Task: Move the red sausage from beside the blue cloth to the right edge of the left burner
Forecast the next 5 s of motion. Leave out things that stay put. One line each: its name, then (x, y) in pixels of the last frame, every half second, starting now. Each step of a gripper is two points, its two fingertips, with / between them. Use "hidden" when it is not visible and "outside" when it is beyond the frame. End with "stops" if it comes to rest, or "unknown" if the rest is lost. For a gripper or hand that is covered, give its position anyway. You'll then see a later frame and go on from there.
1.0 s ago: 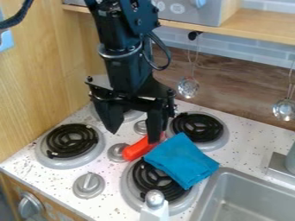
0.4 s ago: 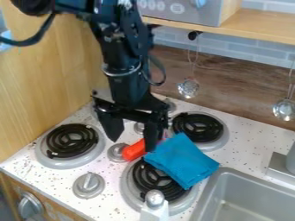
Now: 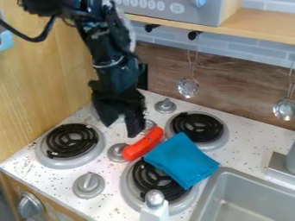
red sausage: (144, 145) (144, 145) (144, 145) (144, 145) (144, 143) (142, 141) (135, 136) (130, 124) (103, 116) (91, 128) (98, 136)
black robot gripper: (107, 126)/(132, 137) (109, 121)/(132, 131) (113, 124)/(137, 134) (116, 136)/(140, 145) (118, 141)/(142, 150) (120, 145)/(142, 154) (119, 145)/(135, 151) (114, 136)/(131, 141) (89, 130)/(106, 133) (73, 141)/(94, 144) (71, 145)/(96, 148)

